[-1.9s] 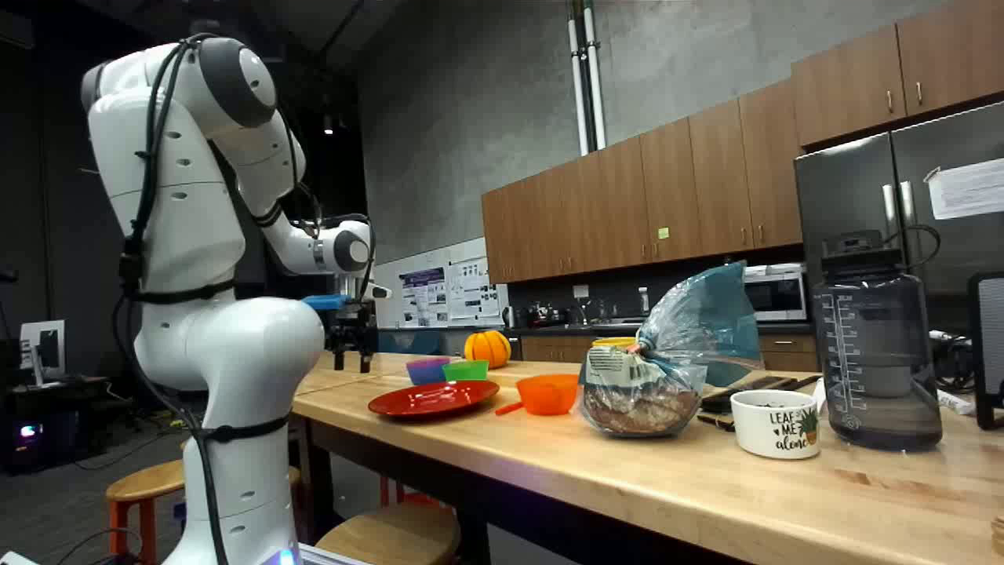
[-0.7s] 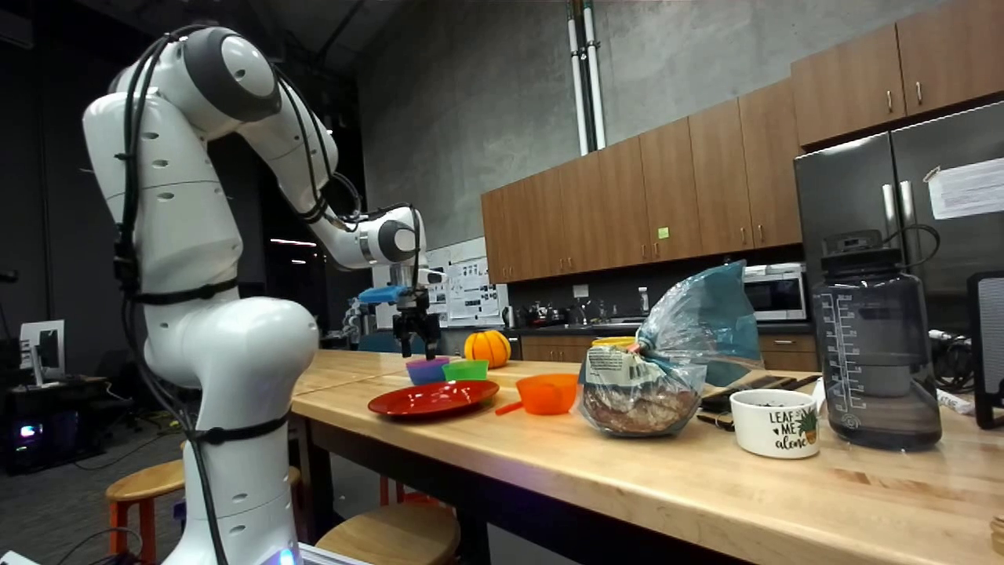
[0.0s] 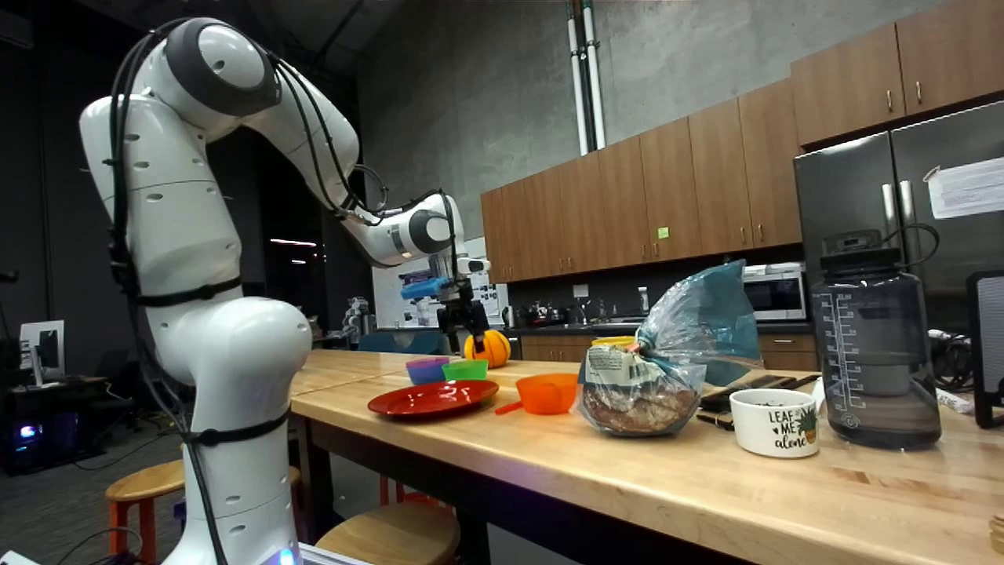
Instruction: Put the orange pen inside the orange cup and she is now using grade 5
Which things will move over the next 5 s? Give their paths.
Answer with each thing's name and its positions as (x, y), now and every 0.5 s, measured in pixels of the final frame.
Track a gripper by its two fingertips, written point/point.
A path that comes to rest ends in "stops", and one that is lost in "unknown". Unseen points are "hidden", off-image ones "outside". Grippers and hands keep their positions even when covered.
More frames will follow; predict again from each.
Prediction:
gripper: (481, 354)/(458, 353) (501, 354)/(477, 353) (501, 355)/(477, 354) (507, 355)/(482, 356) (509, 362)/(483, 363) (515, 382)/(486, 381) (520, 396)/(489, 394) (531, 402)/(499, 401) (533, 410)/(509, 408) (520, 409)/(514, 408) (517, 404)/(513, 403)

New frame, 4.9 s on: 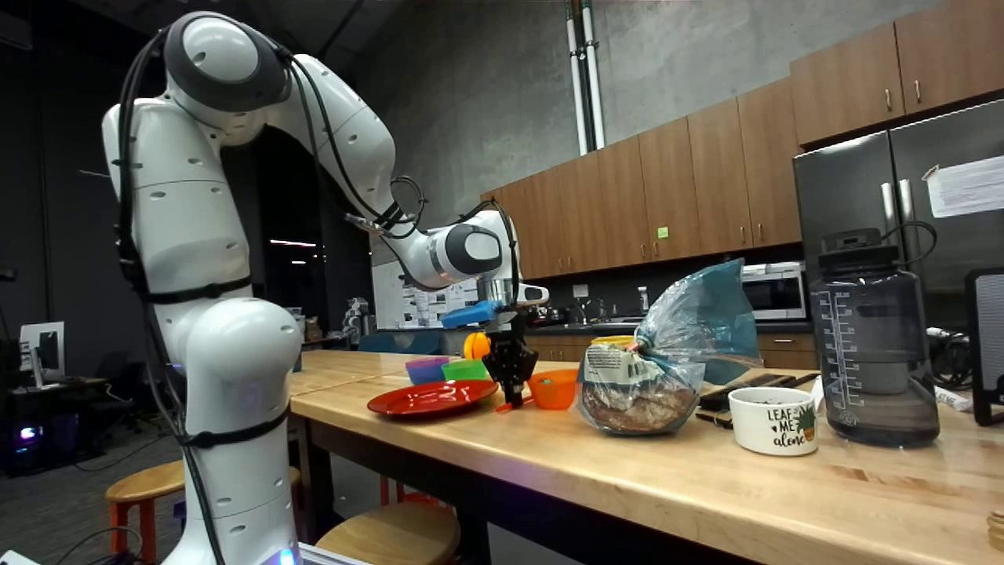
orange pen: (521, 403) (515, 370) (527, 324) (538, 295) (545, 298) (555, 298) (558, 301) (566, 307) (576, 314) (590, 325) (600, 334)
gripper: (518, 407)/(514, 407) (510, 379)/(506, 379) (514, 328)/(512, 327) (524, 297)/(523, 294) (526, 305)/(526, 302) (538, 299)/(539, 295) (537, 293)/(539, 289) (546, 306)/(548, 303) (560, 309)/(562, 306) (567, 318)/(569, 315) (574, 322)/(578, 317)

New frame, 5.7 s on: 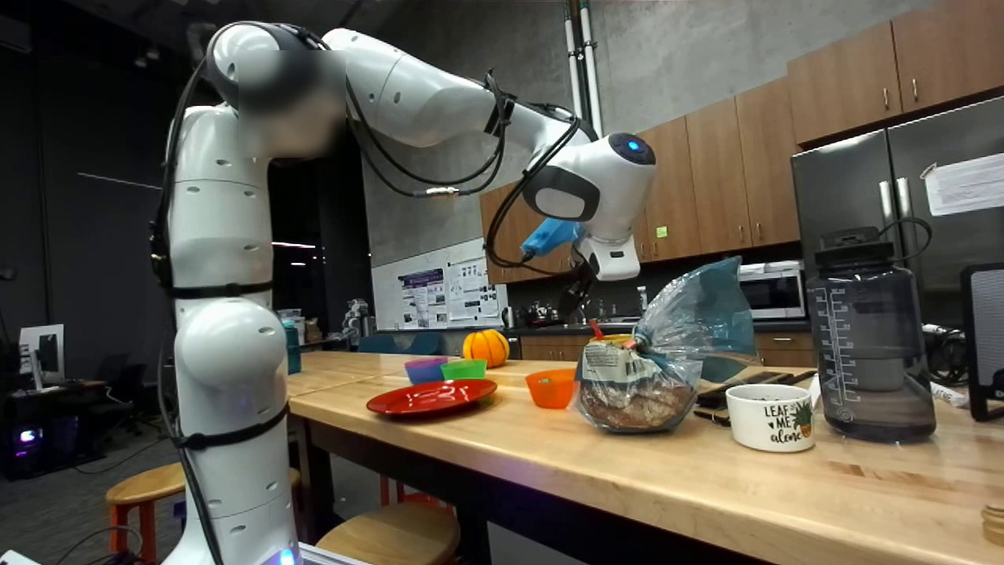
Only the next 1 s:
gripper: (565, 320)/(583, 295) (551, 308)/(556, 285) (546, 308)/(537, 295)

